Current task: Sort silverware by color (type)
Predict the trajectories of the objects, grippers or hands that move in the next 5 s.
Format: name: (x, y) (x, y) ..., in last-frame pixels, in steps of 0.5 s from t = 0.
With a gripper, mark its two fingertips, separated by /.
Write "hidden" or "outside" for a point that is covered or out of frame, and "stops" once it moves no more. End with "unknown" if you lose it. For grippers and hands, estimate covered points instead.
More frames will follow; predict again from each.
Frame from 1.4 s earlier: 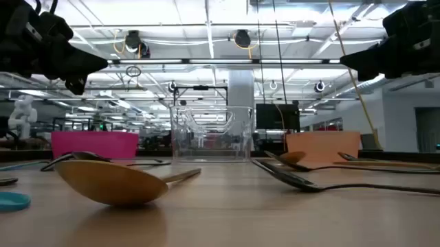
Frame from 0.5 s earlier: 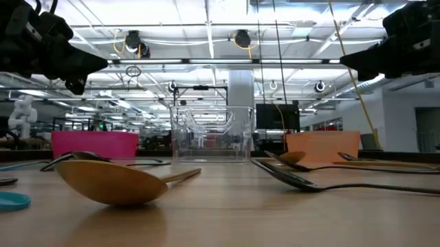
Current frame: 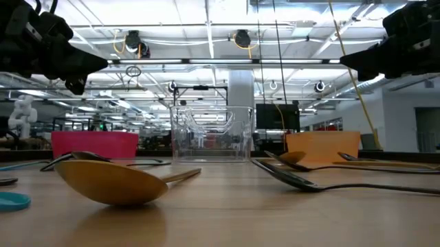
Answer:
robot's left gripper: (107, 64)/(106, 63) (107, 64)/(106, 63) (110, 38)/(109, 36) (111, 36)/(110, 34) (111, 22)/(110, 19) (121, 42)/(121, 40) (103, 71)/(103, 70) (70, 86)/(71, 85) (44, 104)/(46, 103) (40, 118)/(42, 117) (37, 123)/(39, 122)
robot's right gripper: (343, 60)/(342, 61) (342, 58)/(342, 59) (336, 42)/(336, 43) (331, 24)/(331, 25) (332, 13)/(332, 14) (327, 8)/(327, 9) outside/(318, 0) (314, 4)/(314, 5) stops

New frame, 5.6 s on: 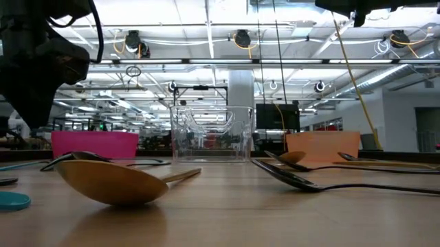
blue plastic spoon: (36, 165) (36, 165) (36, 165) (36, 165) (37, 165) (60, 142) (89, 114) (110, 95) (112, 100) (113, 106) (112, 119)
robot's left gripper: (34, 128)/(41, 125) (31, 141)/(43, 140) (30, 155)/(42, 156) (27, 162)/(38, 165) (36, 165)/(39, 166) (43, 161)/(43, 162) (86, 113)/(87, 113) (104, 95)/(104, 95) (108, 100)/(108, 100) (109, 105)/(108, 106) (105, 119)/(105, 119)
robot's right gripper: (314, 3)/(314, 4) (314, 3)/(314, 4) (314, 4)/(314, 4) (314, 4)/(314, 4) (314, 4)/(314, 4) (314, 4)/(314, 4) (313, 11)/(313, 12) (313, 27)/(313, 27) stops

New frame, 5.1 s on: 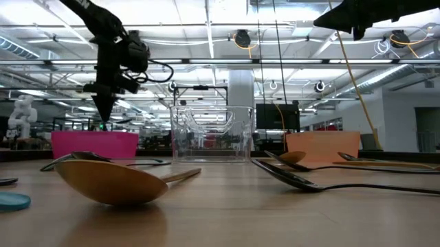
robot's left gripper: (107, 121)/(106, 121) (105, 126)/(105, 126) (104, 127)/(104, 127) (106, 129)/(106, 129) (106, 131)/(106, 131) (99, 140)/(99, 141) stops

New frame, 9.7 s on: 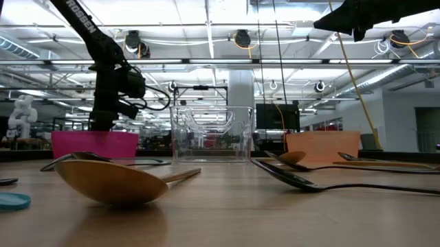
robot's left gripper: (103, 147)/(103, 147) (105, 143)/(105, 143) (147, 86)/(148, 85) (172, 38)/(171, 35) (184, 10)/(182, 6) (187, 28)/(185, 25) (182, 53)/(181, 51) (177, 65)/(176, 64) (170, 73)/(169, 72) (166, 70)/(163, 69) (166, 70)/(163, 68)
robot's right gripper: (313, 26)/(313, 27) (313, 25)/(313, 26) (308, 29)/(308, 30) (301, 38)/(301, 39) (297, 46)/(297, 47) (298, 52)/(298, 53) (316, 91)/(317, 92) (417, 118)/(417, 118) (422, 80)/(422, 80) outside outside

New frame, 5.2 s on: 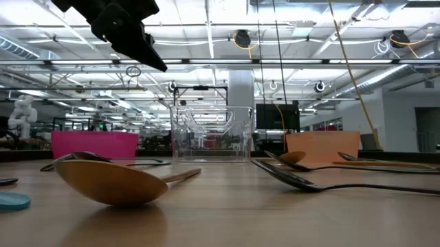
brown wooden spoon: hidden hidden hidden hidden hidden hidden hidden (378, 82) (304, 73) (259, 70) (232, 69)
robot's left gripper: (166, 69)/(163, 68) (166, 69)/(163, 67) (166, 69)/(163, 67) (166, 68)/(162, 66) (166, 67)/(163, 66) (166, 67)/(163, 66) (166, 67)/(163, 66) (162, 56)/(159, 55) (145, 52)/(144, 52) (139, 59)/(137, 58) (136, 60)/(134, 59)
robot's right gripper: outside outside outside outside outside outside outside (372, 87)/(372, 87) (283, 73)/(283, 73) (239, 58)/(239, 59) (217, 70)/(217, 71)

